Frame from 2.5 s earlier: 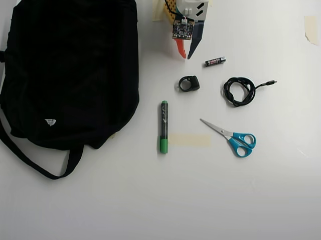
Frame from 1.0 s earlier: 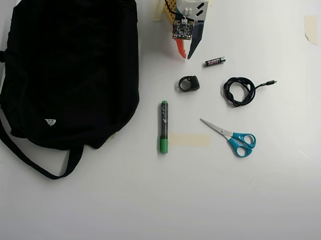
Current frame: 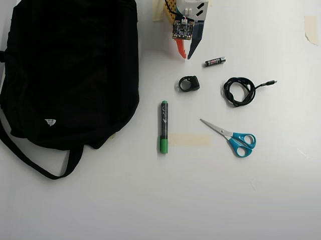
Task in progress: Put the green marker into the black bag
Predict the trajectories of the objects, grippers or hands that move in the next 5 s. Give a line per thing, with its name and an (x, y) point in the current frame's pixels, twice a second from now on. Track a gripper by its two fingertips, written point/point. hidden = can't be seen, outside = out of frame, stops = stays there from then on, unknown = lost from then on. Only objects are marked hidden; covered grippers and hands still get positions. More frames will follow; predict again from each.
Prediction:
gripper: (186, 59)/(186, 59) (186, 59)/(186, 59) (186, 60)/(186, 60) (187, 65)/(187, 65) (188, 71)/(188, 71) (191, 68)/(191, 68) (198, 68)/(198, 68) (203, 111)/(203, 111) (214, 158)/(214, 158) (224, 171)/(223, 171) (225, 171)/(225, 171)

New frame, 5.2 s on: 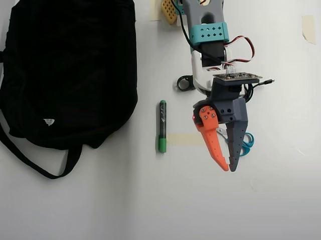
gripper: (228, 170)/(228, 170) (220, 171)/(220, 171) (220, 173)/(220, 173) (202, 169)/(202, 169) (206, 146)/(206, 146) (206, 127)/(206, 127) (203, 115)/(203, 115) (199, 110)/(199, 110) (195, 108)/(195, 108) (195, 107)/(195, 107) (195, 90)/(195, 90)

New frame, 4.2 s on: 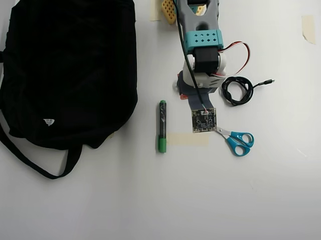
gripper: (195, 108)/(195, 108) (195, 100)/(195, 100) (195, 90)/(195, 90) (195, 91)/(195, 91) (196, 93)/(196, 93) (196, 93)/(196, 94) (192, 101)/(192, 101) (168, 112)/(168, 112) (160, 115)/(160, 115) (157, 117)/(157, 117) (158, 126)/(157, 126)

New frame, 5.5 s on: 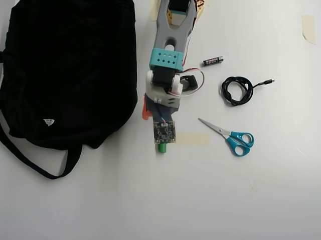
gripper: (162, 127)/(154, 133) (172, 129)/(158, 140) (177, 129)/(161, 141) (176, 128)/(160, 140) (166, 127)/(149, 138) (164, 129)/(147, 139) (168, 130)/(152, 140) (172, 131)/(158, 141) (173, 132)/(161, 141) (175, 133)/(170, 136) (176, 132)/(175, 132)

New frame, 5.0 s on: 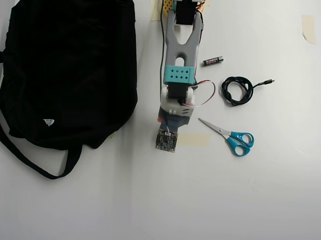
green marker: hidden hidden hidden hidden hidden hidden hidden (158, 112) (133, 104) (95, 77) (64, 37)
gripper: (176, 132)/(175, 132) (176, 132)/(176, 132) (176, 132)/(173, 134) (178, 124)/(166, 134) (177, 125)/(174, 128) (177, 126)/(175, 127) (178, 128)/(175, 130) (168, 130)/(165, 132) (130, 123)/(126, 123) (77, 92)/(73, 92) (41, 36)/(37, 34)

